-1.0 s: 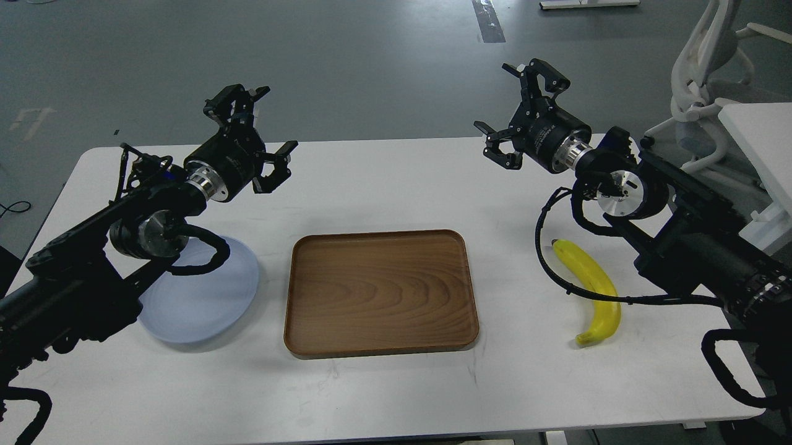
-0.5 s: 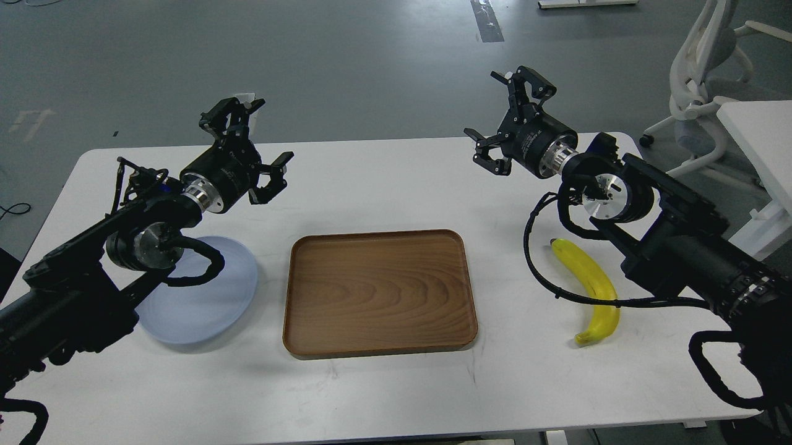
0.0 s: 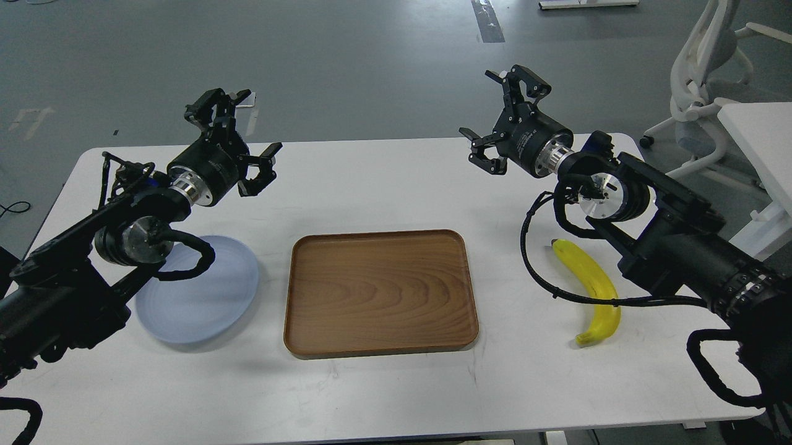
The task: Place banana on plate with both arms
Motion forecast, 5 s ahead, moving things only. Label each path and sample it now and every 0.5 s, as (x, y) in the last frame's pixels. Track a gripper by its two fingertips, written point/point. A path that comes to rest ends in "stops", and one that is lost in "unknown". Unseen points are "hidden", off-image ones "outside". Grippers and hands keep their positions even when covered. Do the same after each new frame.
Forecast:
light blue plate: (198, 290) (198, 290) (198, 290) (198, 290) (198, 290) (198, 290) (200, 294) (202, 297) (226, 283) (335, 246) (357, 260)
robot's left gripper: (243, 90)/(274, 138) (243, 90)/(274, 138) (246, 93)/(276, 141) (276, 86)/(278, 131) (239, 179)/(196, 173) (164, 264)/(119, 258) (160, 282)/(131, 280) (151, 291)/(151, 291) (167, 252)/(167, 252) (292, 218)/(292, 218) (368, 254)/(368, 254)
robot's right gripper: (492, 71)/(466, 123) (490, 72)/(465, 124) (489, 71)/(463, 123) (489, 72)/(463, 124) (492, 77)/(467, 128) (490, 82)/(466, 133) (491, 86)/(468, 137) (493, 87)/(470, 138) (494, 78)/(470, 129) (516, 62)/(491, 114) (527, 58)/(501, 111)

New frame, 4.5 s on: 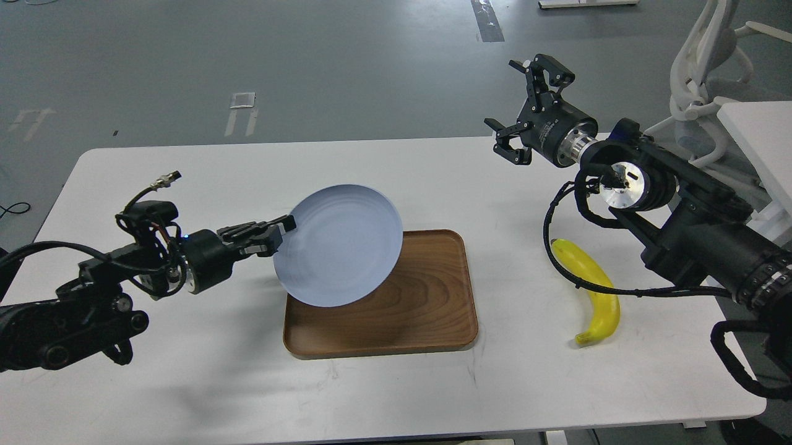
light blue plate: (338, 245) (357, 261) (377, 277) (387, 287) stops
yellow banana: (594, 289) (594, 289) (594, 289) (594, 289) (594, 289) (594, 289) (591, 292) (562, 292) (497, 279) (433, 267) (410, 271)
robot's left gripper: (296, 219)/(296, 219) (368, 255)/(368, 255) (362, 252)/(362, 252) (360, 240)/(327, 229) (292, 16)/(299, 68) (229, 20)/(259, 74) (229, 34)/(259, 86) (233, 42)/(260, 94) (232, 42)/(259, 94) (221, 44)/(249, 96) (224, 46)/(251, 97)
robot's right gripper: (516, 61)/(491, 114) (527, 58)/(501, 111) (529, 58)/(503, 110) (529, 58)/(503, 111) (528, 123)/(551, 156) (559, 250)/(596, 236) (578, 284)/(602, 275) (568, 275)/(570, 273) (458, 238)/(460, 236) (416, 278)/(432, 250) (387, 241)/(416, 214)

